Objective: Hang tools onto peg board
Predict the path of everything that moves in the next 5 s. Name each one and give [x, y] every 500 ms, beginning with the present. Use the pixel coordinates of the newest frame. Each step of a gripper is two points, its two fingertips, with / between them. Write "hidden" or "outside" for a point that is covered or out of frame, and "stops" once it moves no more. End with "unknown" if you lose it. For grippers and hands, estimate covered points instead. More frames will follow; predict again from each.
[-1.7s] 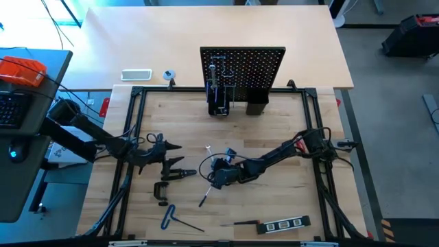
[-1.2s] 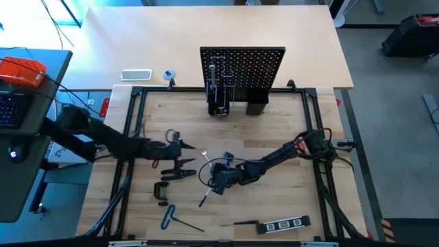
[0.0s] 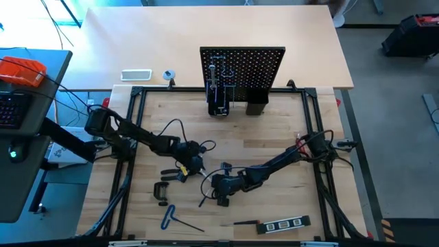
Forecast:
small silver wrench: [206, 176] [205, 176] [205, 173] [207, 168] [210, 158] [212, 149] [213, 140] [213, 130] [213, 127] [214, 125] [216, 122]
robot's left gripper: [203, 173]/[201, 175] [203, 173]/[201, 176] [203, 171]/[201, 174] [204, 164]/[202, 167] [204, 153]/[203, 157] [206, 145]/[205, 149] [207, 138]/[207, 142] [208, 128]/[209, 133] [207, 125]/[208, 129] [209, 123]/[210, 127] [209, 121]/[210, 125]
robot's right gripper: [214, 186]/[214, 185] [215, 184]/[215, 183] [225, 176]/[225, 175] [242, 174]/[243, 173] [249, 173]/[249, 172] [253, 174]/[256, 170] [252, 176]/[256, 172] [248, 172]/[251, 169] [242, 172]/[246, 168] [227, 166]/[230, 162] [236, 156]/[238, 152]

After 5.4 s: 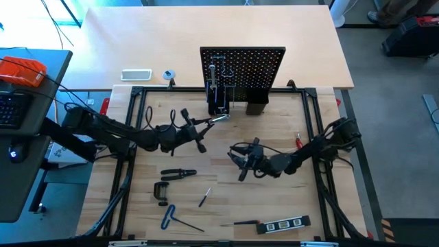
robot's right gripper: [227, 152]/[229, 147] [227, 143]/[229, 138] [222, 134]/[224, 129] [217, 128]/[219, 123] [215, 129]/[216, 126] [249, 128]/[252, 125] [227, 130]/[229, 127] [220, 123]/[222, 120] [215, 123]/[217, 119] [217, 119]/[218, 115] [208, 114]/[209, 112]

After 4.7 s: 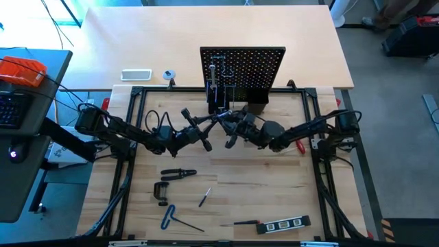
small silver wrench: [222, 115] [221, 118] [220, 121] [219, 125] [219, 129] [219, 129] [219, 122] [220, 115] [221, 112] [221, 111] [224, 104]
robot's left gripper: [216, 117]/[218, 121] [216, 117]/[218, 120] [220, 124]/[223, 133] [222, 132]/[221, 142] [220, 137]/[216, 146] [219, 136]/[216, 145] [220, 127]/[217, 135] [219, 120]/[216, 129] [224, 116]/[222, 123] [225, 118]/[225, 118] [225, 109]/[225, 109]
robot's right gripper: [216, 116]/[218, 112] [209, 113]/[209, 113] [211, 119]/[211, 119] [210, 124]/[210, 124] [209, 129]/[209, 129] [210, 128]/[210, 128] [210, 121]/[210, 121] [211, 116]/[211, 116] [211, 113]/[211, 113] [211, 113]/[211, 113] [220, 107]/[221, 105]

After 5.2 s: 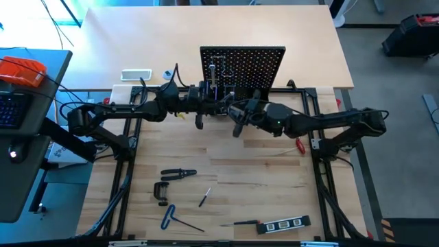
small silver wrench: [226, 100] [227, 87] [226, 79] [222, 78] [220, 78] [222, 76] stops
robot's left gripper: [225, 104]/[225, 104] [225, 95]/[225, 95] [227, 89]/[227, 89] [222, 91]/[222, 91] [221, 88]/[221, 88] [224, 88]/[224, 88] [223, 86]/[223, 86] [221, 85]/[221, 85] [223, 83]/[224, 84] [225, 92]/[228, 96] [222, 110]/[224, 115]
robot's right gripper: [224, 107]/[226, 103] [224, 119]/[227, 113] [226, 129]/[229, 124] [227, 133]/[229, 127] [227, 133]/[229, 127] [227, 132]/[230, 126] [228, 133]/[230, 127] [228, 133]/[230, 127] [227, 133]/[230, 127] [228, 138]/[230, 132] [231, 146]/[232, 140]

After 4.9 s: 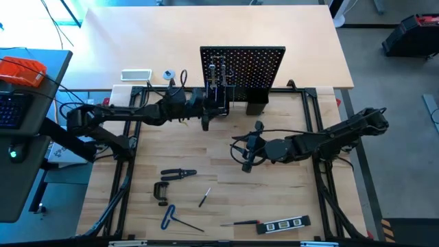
red T-handle hex key: [294, 148] [294, 148] [294, 148] [294, 148] [294, 148] [294, 148] [294, 148] [295, 148] [293, 150] [278, 154] [257, 157]
robot's left gripper: [223, 105]/[225, 110] [211, 141]/[210, 148] [191, 172]/[190, 178] [191, 180]/[189, 187] [194, 178]/[192, 185] [197, 177]/[195, 183] [196, 178]/[194, 185] [198, 177]/[196, 183] [198, 177]/[196, 183] [199, 175]/[197, 181] [206, 163]/[205, 170]
robot's right gripper: [230, 145]/[232, 139] [239, 158]/[240, 152] [242, 183]/[243, 177] [254, 183]/[256, 178] [290, 160]/[292, 156] [290, 155]/[291, 150] [298, 152]/[299, 148] [294, 150]/[295, 146] [298, 153]/[298, 152] [275, 155]/[275, 155] [249, 155]/[249, 155]

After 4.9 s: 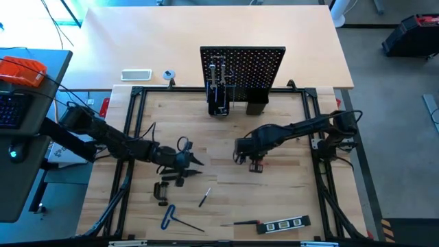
red T-handle hex key: [257, 157] hidden hidden [218, 153] [205, 158] [202, 164] [203, 169] [201, 170] stops
robot's left gripper: [204, 166]/[203, 172] [212, 157]/[211, 164] [215, 153]/[213, 160] [208, 150]/[203, 157] [200, 158]/[193, 165] [201, 159]/[190, 167] [201, 159]/[191, 167] [201, 160]/[191, 167] [201, 166]/[190, 173] [206, 170]/[194, 177] [204, 175]/[199, 178]
robot's right gripper: [253, 156]/[253, 156] [238, 154]/[238, 154] [227, 151]/[227, 151] [214, 153]/[214, 153] [203, 162]/[203, 162] [201, 167]/[201, 167] [202, 174]/[202, 174] [200, 173]/[200, 173] [199, 171]/[199, 171] [200, 169]/[200, 169] [200, 167]/[200, 167]

